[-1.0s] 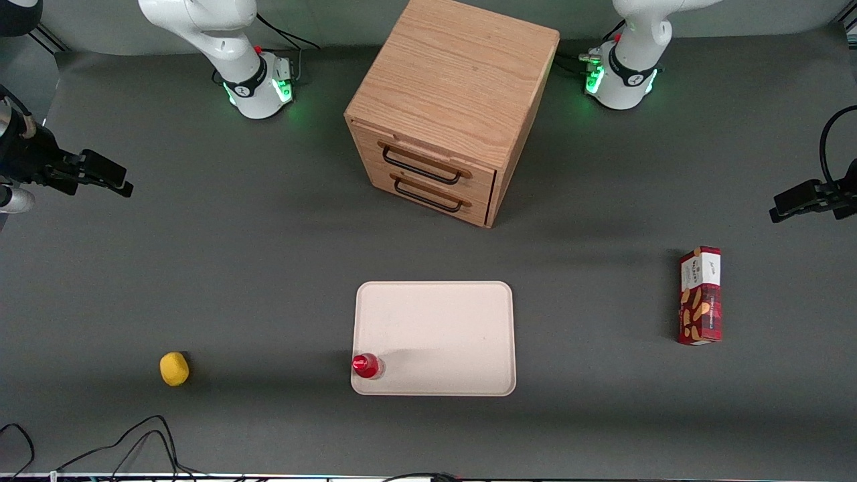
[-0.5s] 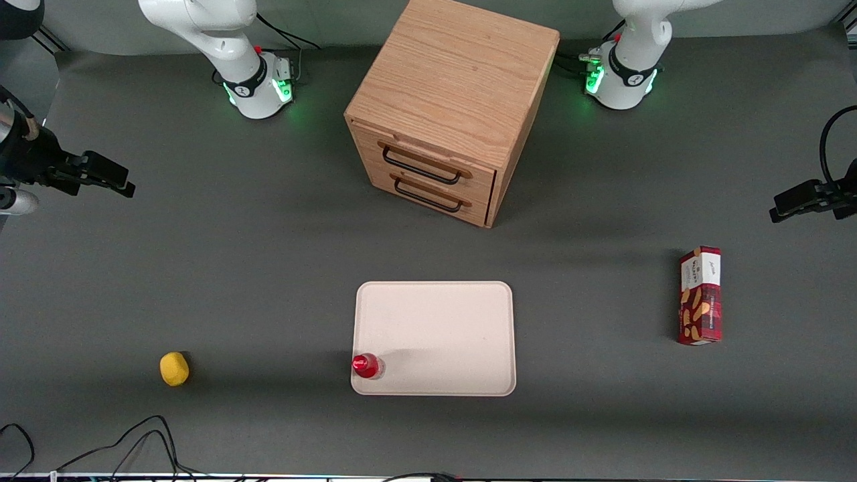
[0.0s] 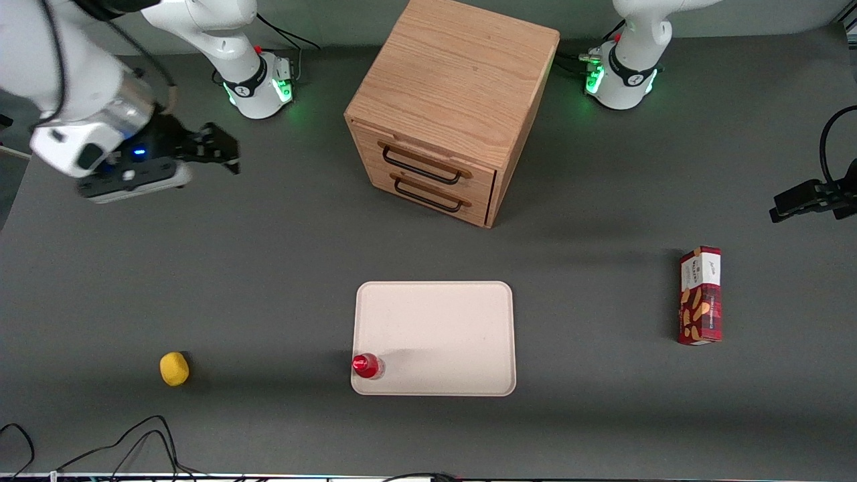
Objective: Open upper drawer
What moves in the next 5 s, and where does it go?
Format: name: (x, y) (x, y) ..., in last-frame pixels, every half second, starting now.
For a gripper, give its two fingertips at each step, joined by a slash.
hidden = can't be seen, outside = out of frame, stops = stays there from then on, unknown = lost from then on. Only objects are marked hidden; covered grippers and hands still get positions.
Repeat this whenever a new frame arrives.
wooden upper drawer with black handle: (446, 114) (446, 114) (446, 114) (446, 114) (446, 114) (446, 114) (445, 116) (442, 122) (437, 131) (430, 147) (422, 163)
left gripper: (238, 169)/(236, 147) (342, 125)/(325, 104) (373, 138)/(355, 121) (404, 150)/(384, 138) (434, 162)/(413, 154) (430, 167)/(414, 160) (426, 173)/(414, 166) (422, 179)/(413, 173) (417, 188)/(409, 182) (408, 206)/(400, 201) (399, 224)/(391, 219)

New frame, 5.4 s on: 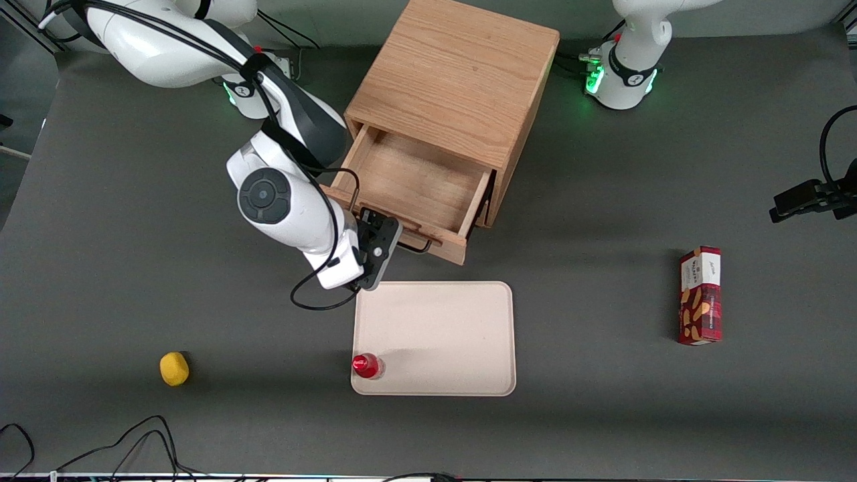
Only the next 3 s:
wooden upper drawer with black handle: (416, 175) (410, 189) (405, 199) (401, 206) stops
left gripper: (392, 238)/(384, 233) (384, 253)/(376, 248) (379, 263)/(369, 257) (374, 270)/(363, 263) (339, 260)/(328, 249) (268, 229)/(259, 212) (197, 198)/(190, 174)

